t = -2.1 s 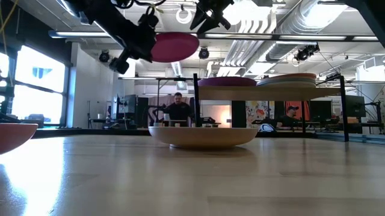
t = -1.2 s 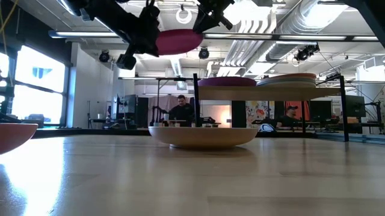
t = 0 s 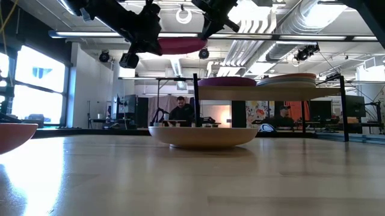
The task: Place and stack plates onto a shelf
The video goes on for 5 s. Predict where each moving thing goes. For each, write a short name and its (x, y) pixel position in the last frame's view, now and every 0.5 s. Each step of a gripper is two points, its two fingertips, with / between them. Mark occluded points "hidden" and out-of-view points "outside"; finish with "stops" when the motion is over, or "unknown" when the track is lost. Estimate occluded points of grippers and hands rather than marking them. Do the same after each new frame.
magenta plate: (180, 46) (178, 45) (177, 44) (177, 40) (177, 41) (179, 41) (180, 40) (180, 40) (180, 41) (186, 43) (202, 51)
robot's left gripper: (163, 51)/(163, 53) (162, 54)/(162, 54) (160, 54)/(160, 55) (160, 55)/(160, 55) (159, 55)/(159, 56) (162, 56)/(162, 56) (163, 56)/(163, 56) (163, 55)/(163, 56) (163, 54)/(162, 57) (158, 53)/(158, 59) (146, 54)/(148, 60)
robot's right gripper: (203, 41)/(203, 41) (198, 36)/(198, 36) (199, 35)/(199, 35) (197, 27)/(197, 28) (196, 23)/(200, 28) (194, 27)/(199, 32) (195, 35)/(198, 37) (197, 36)/(197, 36) (198, 37)/(198, 37) (205, 40)/(205, 40) (223, 47)/(223, 47)

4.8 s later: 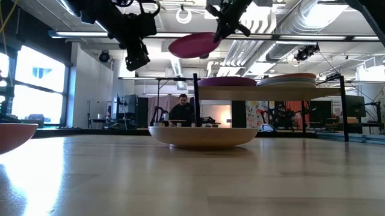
magenta plate: (195, 45) (213, 61) (224, 72) (227, 75) stops
robot's left gripper: (149, 55)/(150, 60) (145, 54)/(148, 59) (145, 55)/(147, 60) (144, 55)/(147, 60) (143, 56)/(145, 62) (144, 57)/(146, 62) (144, 57)/(146, 62) (146, 75)/(148, 79) (146, 85)/(149, 87) (147, 91)/(150, 89) (146, 92)/(151, 88)
robot's right gripper: (214, 41)/(214, 42) (236, 59)/(236, 59) (239, 73)/(239, 73) (241, 75)/(241, 75) (243, 76)/(243, 76) (243, 77)/(245, 78) (245, 66)/(248, 69) (233, 46)/(235, 49) (232, 41)/(233, 45) (242, 51)/(241, 55) (249, 86)/(245, 89)

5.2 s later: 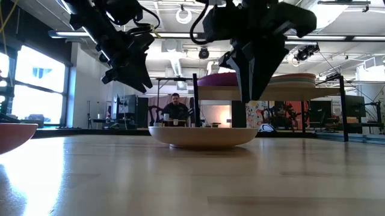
cream plate: (204, 137) (204, 137) (206, 136) (209, 136) (210, 124) (211, 104) (213, 79) (216, 46) (223, 34) (229, 60) (227, 67)
robot's left gripper: (146, 92)/(151, 88) (146, 92)/(152, 88) (146, 92)/(152, 88) (146, 92)/(151, 88) (145, 93)/(150, 89) (145, 93)/(150, 90) (139, 97)/(144, 94) (138, 97)/(143, 94) (137, 98)/(142, 95) (132, 100)/(137, 98) (132, 100)/(137, 98)
robot's right gripper: (255, 99)/(248, 101) (246, 121)/(239, 122) (250, 138)/(243, 137) (249, 145)/(243, 144) (241, 133)/(241, 133) (235, 105)/(235, 105) (231, 53)/(231, 53) (233, 24)/(233, 24) (230, 25)/(230, 25) (234, 59)/(234, 59) (229, 62)/(229, 62)

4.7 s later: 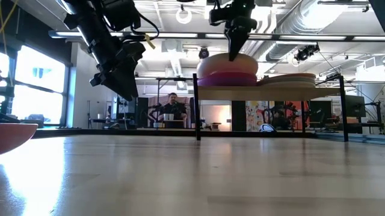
cream plate: (227, 67) (227, 68) (227, 70) (227, 73) stops
orange plate: (10, 137) (10, 137) (10, 137) (10, 137) (10, 137) (10, 137) (10, 137) (10, 137) (12, 124) (9, 125) (19, 127)
robot's left gripper: (132, 100)/(137, 98) (132, 100)/(137, 98) (132, 100)/(137, 98) (132, 100)/(137, 98) (121, 96)/(124, 89) (62, 92)/(54, 83) (36, 95)/(22, 87) (13, 119)/outside outside outside outside
robot's right gripper: (232, 61)/(232, 61) (230, 63)/(230, 63) (232, 64)/(232, 64) (233, 64)/(233, 64) (240, 54)/(240, 55) (240, 43)/(240, 45) (242, 37)/(241, 40) stops

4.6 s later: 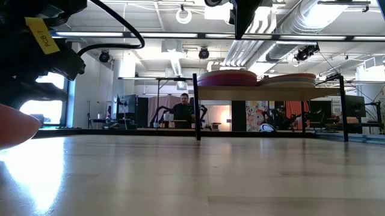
orange plate: (8, 126) (22, 127) (35, 128) (60, 122) (132, 93) (165, 74) (176, 72) (178, 68) (180, 65) (186, 63) (192, 62)
robot's left gripper: outside outside (20, 123)/(20, 123) (65, 101)/(65, 101) (114, 80)/(114, 80) (141, 67)/(141, 67) (148, 64)/(148, 64) (148, 64)/(148, 64) (148, 66)/(148, 66) (158, 61)/(158, 61) (159, 62)/(160, 61)
robot's right gripper: (240, 37)/(239, 39) (240, 36)/(240, 39) (226, 33)/(228, 38) (221, 32)/(225, 37) (205, 45)/(209, 50) (202, 49)/(207, 53) (205, 51)/(210, 55) (203, 51)/(210, 55) (213, 43)/(219, 47) (218, 50)/(223, 53) (221, 52)/(221, 53)

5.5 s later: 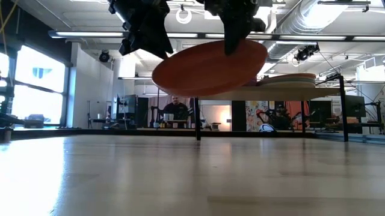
orange plate: (209, 68) (229, 65) (224, 51) (221, 47) (223, 61) (225, 70) stops
robot's left gripper: (168, 59)/(172, 55) (166, 34)/(169, 29) (158, 23)/(161, 19) (156, 31)/(159, 28) (153, 36)/(156, 34) (151, 38)/(154, 37) (151, 38)/(154, 37) (151, 38)/(154, 37) (151, 39)/(153, 37) (144, 44)/(147, 43) (144, 45)/(146, 44)
robot's right gripper: (229, 55)/(229, 55) (241, 55)/(241, 55) (241, 48)/(241, 48) (240, 50)/(240, 50) (244, 63)/(244, 63) (245, 73)/(245, 73) (247, 76)/(247, 76) (244, 75)/(249, 78) (244, 72)/(249, 75) (247, 70)/(253, 73) (247, 64)/(253, 68)

